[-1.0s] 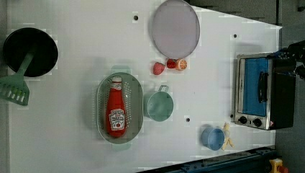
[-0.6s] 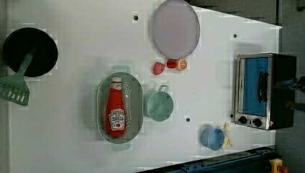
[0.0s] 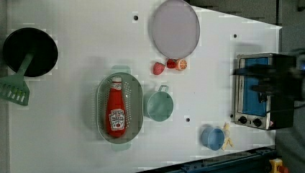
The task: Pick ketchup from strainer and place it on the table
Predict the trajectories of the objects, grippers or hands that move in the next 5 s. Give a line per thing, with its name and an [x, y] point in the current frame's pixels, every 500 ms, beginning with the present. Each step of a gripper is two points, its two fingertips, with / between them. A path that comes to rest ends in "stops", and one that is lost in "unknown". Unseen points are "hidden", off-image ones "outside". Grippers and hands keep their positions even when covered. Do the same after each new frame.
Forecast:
red ketchup bottle: [116, 110] [116, 110] [116, 110] [116, 110] [116, 110] [117, 109] [125, 109] [140, 88] [179, 65] [231, 49] [243, 58]
black robot gripper: [233, 72]/[252, 88] [155, 100]/[164, 106] [121, 119]/[126, 130] [114, 120]/[124, 127] [107, 122]/[122, 123] [107, 121]/[121, 121] [114, 121]/[126, 121] [127, 98]/[140, 100] [164, 71]/[177, 77] [219, 52]/[233, 62] [233, 62]/[247, 71]

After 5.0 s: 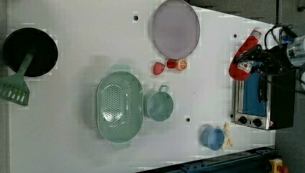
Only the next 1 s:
red ketchup bottle: [244, 57] [220, 74] [203, 84]
black robot gripper: [235, 61]/[249, 70] [211, 77]/[222, 85] [199, 84]/[212, 91]

